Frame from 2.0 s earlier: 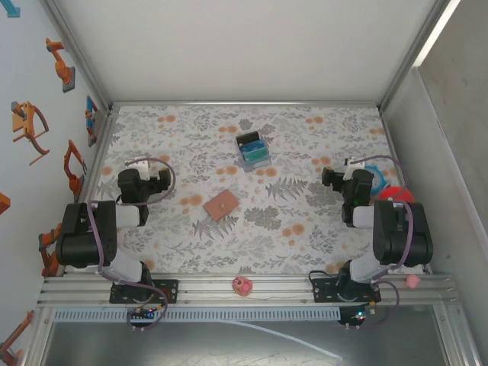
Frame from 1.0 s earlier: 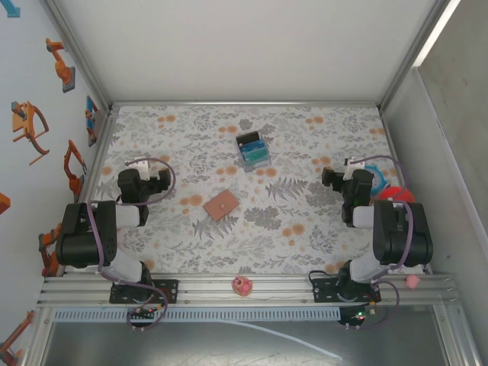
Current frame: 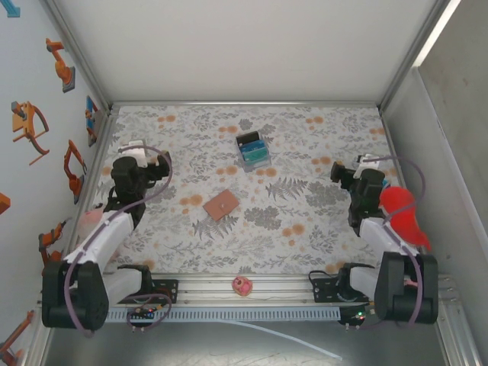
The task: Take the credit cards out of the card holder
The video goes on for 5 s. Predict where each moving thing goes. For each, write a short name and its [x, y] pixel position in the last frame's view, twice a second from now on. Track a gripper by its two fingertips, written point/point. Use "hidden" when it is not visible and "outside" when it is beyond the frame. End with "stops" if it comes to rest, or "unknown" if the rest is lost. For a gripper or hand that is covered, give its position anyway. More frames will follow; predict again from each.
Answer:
pink card holder: [221, 205] [221, 205] [221, 205] [221, 205] [220, 204] [217, 203] [213, 200] [214, 197] [217, 192] [228, 182] [236, 181]
robot's left gripper: [136, 155]/[164, 154] [167, 181]/[193, 184] [202, 191]/[225, 203] [208, 200]/[228, 215] [204, 201]/[224, 211] [203, 197]/[227, 206] [204, 194]/[224, 199] [205, 197]/[223, 201] [208, 193]/[223, 197] [221, 182]/[234, 187] [231, 183]/[243, 191]
robot's right gripper: [341, 163]/[368, 169] [330, 174]/[357, 183] [308, 188]/[334, 197] [301, 188]/[328, 196] [297, 190]/[323, 197] [296, 188]/[322, 195] [295, 188]/[322, 196] [293, 187]/[320, 195] [277, 180]/[301, 188] [250, 172]/[264, 176] [241, 174]/[252, 178]

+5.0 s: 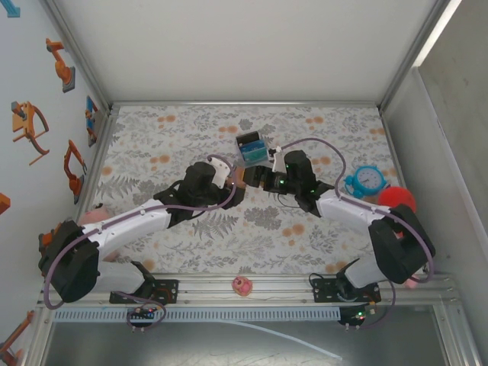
pink card holder: [236, 181] [242, 182] [249, 183] [256, 182] [263, 179] [260, 177] [255, 176] [248, 175] [246, 174] [246, 177] [245, 178]
robot's left gripper: [231, 183]/[243, 191] [229, 182]/[248, 195] [219, 176]/[240, 189] [193, 164]/[216, 170] [205, 162]/[223, 173] [224, 169]/[235, 182] [240, 182]/[247, 196] [245, 182]/[248, 195] [247, 182]/[248, 196] [243, 182]/[245, 195] [242, 188]/[242, 192]
robot's right gripper: [241, 174]/[251, 178] [239, 176]/[240, 177] [249, 175]/[250, 176] [260, 174]/[262, 175] [267, 167]/[269, 167] [263, 168]/[265, 168] [257, 167]/[258, 166] [248, 164]/[249, 163] [247, 162]/[247, 162] [245, 165]/[246, 164] [245, 166]/[245, 165]

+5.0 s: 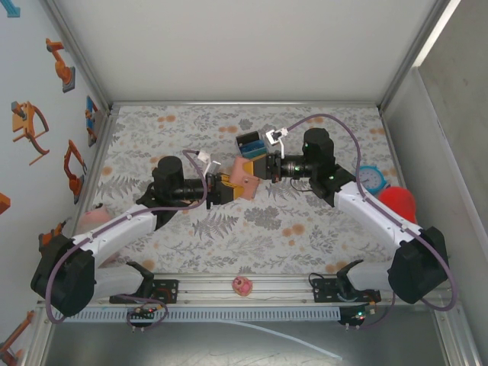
pink card holder: [245, 178] [247, 180] [237, 172] [227, 165] [232, 165] [235, 164] [233, 165] [232, 166] stops
robot's left gripper: [242, 188]/[242, 192] [243, 189]/[244, 192] [234, 181]/[236, 183] [225, 174]/[228, 175] [230, 174]/[232, 176] [233, 174]/[235, 176] [232, 175]/[234, 177] [231, 176]/[233, 178] stops
robot's right gripper: [245, 166]/[245, 165] [247, 167]/[252, 166] [265, 160]/[281, 160] [250, 175]/[266, 173] [237, 171]/[250, 170] [233, 165]/[245, 165] [234, 164]/[240, 164] [235, 166]/[238, 166] stops

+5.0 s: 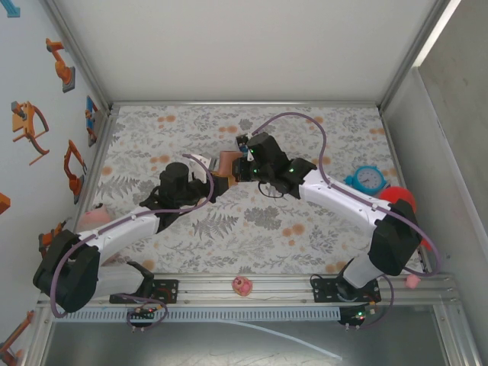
robot's right gripper: [234, 167]/[235, 167] [235, 168]/[236, 168] [239, 169]/[239, 169] [244, 168]/[244, 168] [247, 170]/[256, 167] [236, 172]/[247, 166] [234, 174]/[239, 169] [237, 173]/[239, 169] stops

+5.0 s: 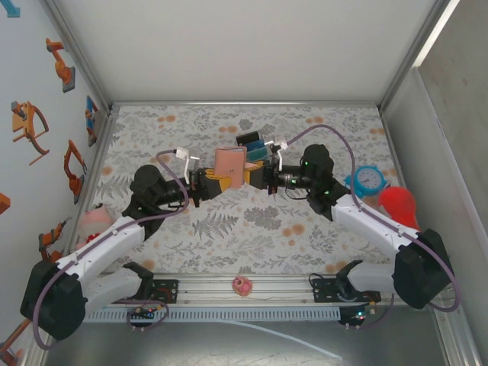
robot's left gripper: [230, 180]/[230, 182] [232, 175]/[236, 188] [229, 174]/[237, 185] [222, 172]/[231, 181] [222, 173]/[227, 178] [225, 176]/[226, 176] [224, 174]/[230, 179] stops
robot's right gripper: [240, 174]/[241, 172] [240, 176]/[241, 176] [243, 175]/[243, 174] [245, 175]/[245, 174] [246, 173]/[246, 173] [244, 171]/[249, 167] stops

